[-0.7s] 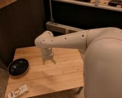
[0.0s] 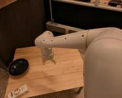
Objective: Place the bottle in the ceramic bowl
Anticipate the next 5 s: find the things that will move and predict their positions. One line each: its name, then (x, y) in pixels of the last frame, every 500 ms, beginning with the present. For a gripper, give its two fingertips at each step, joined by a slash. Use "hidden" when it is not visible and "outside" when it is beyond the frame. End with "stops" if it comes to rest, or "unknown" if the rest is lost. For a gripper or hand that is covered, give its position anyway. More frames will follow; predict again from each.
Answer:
robot's right gripper: (43, 63)/(55, 62) (43, 63)/(55, 62) (43, 63)/(55, 62) (43, 63)/(55, 61) (38, 63)/(48, 57) (38, 67)/(42, 60) (40, 71)/(40, 64) (38, 72)/(37, 64) (36, 84)/(31, 72) (36, 85)/(29, 74) (36, 87)/(31, 76)

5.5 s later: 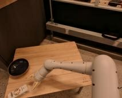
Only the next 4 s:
white labeled bottle: (17, 92) (17, 92) (16, 92) (16, 86) (15, 81) (17, 73) (20, 66) (21, 66) (22, 66)
robot's right gripper: (31, 90)/(26, 79) (26, 93)/(21, 83) (24, 91)/(22, 88) (25, 89)/(25, 88) (23, 82)/(23, 81) (24, 67)/(23, 66) (27, 62)/(27, 61) (28, 66)/(26, 58) (29, 66)/(26, 57)

